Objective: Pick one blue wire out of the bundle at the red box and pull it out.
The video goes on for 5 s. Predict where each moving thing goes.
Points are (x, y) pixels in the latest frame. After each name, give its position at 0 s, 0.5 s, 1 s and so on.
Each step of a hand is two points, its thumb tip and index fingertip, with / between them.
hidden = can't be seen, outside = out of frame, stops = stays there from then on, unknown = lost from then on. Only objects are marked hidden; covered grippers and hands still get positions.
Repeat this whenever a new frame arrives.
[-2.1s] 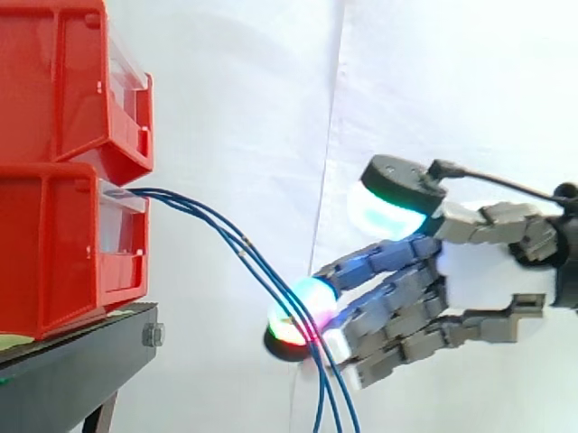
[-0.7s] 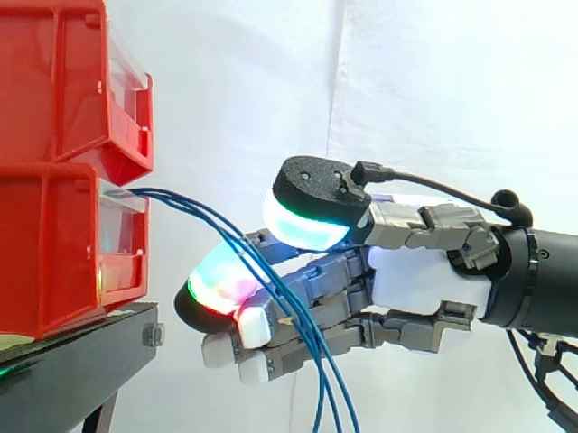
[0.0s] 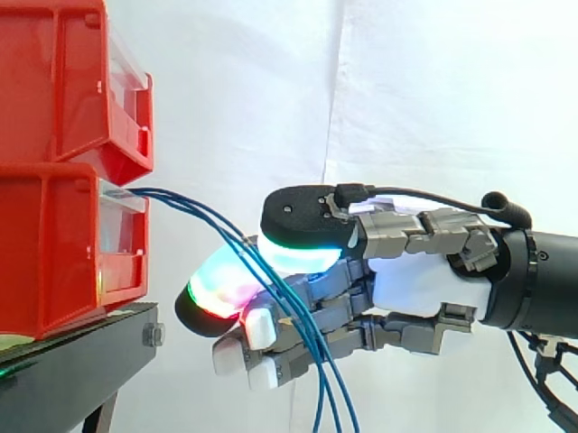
blue wire: (276, 277) (280, 276) (294, 271) (305, 262) (322, 248) (348, 225) (374, 201) (390, 192) (400, 191) (403, 190) (406, 188)
blue wire: (264, 283) (270, 280) (289, 268) (299, 259) (316, 245) (341, 221) (367, 197) (383, 188) (391, 188) (394, 187) (397, 185)
blue wire: (272, 279) (275, 275) (287, 264) (296, 255) (312, 240) (337, 216) (362, 193) (377, 183) (385, 183) (388, 181) (390, 178)
five-fingered robot hand: (274, 256)/(217, 275) (274, 250)/(223, 268) (274, 236)/(233, 253) (283, 228)/(244, 245) (299, 215)/(263, 232) (327, 195)/(293, 213) (355, 176)/(322, 194) (371, 167)/(340, 186) (379, 166)/(349, 187) (384, 165)/(353, 186) (379, 160)/(354, 185)

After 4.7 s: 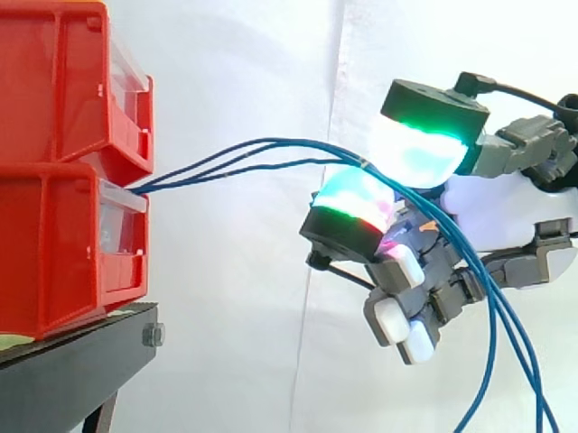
blue wire: (403, 189) (408, 188) (406, 189) (412, 183) (411, 186) (415, 186) (415, 187) (411, 187) (407, 188) stops
blue wire: (394, 186) (399, 185) (397, 188) (403, 182) (403, 187) (404, 190) (405, 191) (403, 190) (400, 191) stops
blue wire: (387, 180) (392, 178) (391, 180) (398, 173) (397, 174) (397, 176) (397, 176) (396, 175) (394, 176) stops
five-fingered robot hand: (385, 164)/(354, 185) (376, 157)/(354, 186) (383, 162)/(355, 186) (359, 135)/(359, 183) (358, 130)/(355, 185) (364, 152)/(355, 187) (359, 156)/(356, 188) (367, 141)/(353, 186) (376, 142)/(350, 186) (391, 165)/(349, 187) (392, 157)/(349, 184)

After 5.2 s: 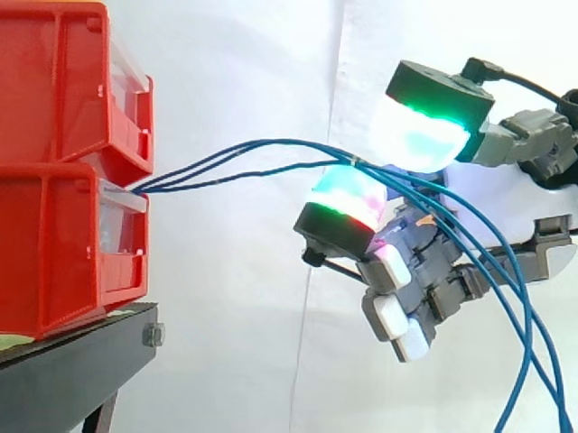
blue wire: (406, 186) (408, 180) (409, 173) (411, 167) (413, 170) (420, 167) (422, 166) (430, 153) (434, 152) (434, 154) (432, 150)
blue wire: (398, 189) (398, 180) (398, 171) (397, 162) (400, 169) (406, 165) (407, 164) (412, 149) (288, 245) (236, 292) (240, 289)
blue wire: (392, 172) (391, 164) (390, 155) (388, 146) (392, 150) (397, 149) (398, 148) (404, 135) (284, 234) (234, 282) (238, 281)
five-fingered robot hand: (387, 147)/(349, 182) (387, 143)/(347, 175) (387, 138)/(345, 167) (387, 133)/(343, 160) (384, 113)/(349, 167) (365, 131)/(355, 165) (368, 130)/(356, 164) (377, 119)/(363, 153) (396, 126)/(384, 153) (404, 132)/(392, 155) (400, 126)/(387, 148)

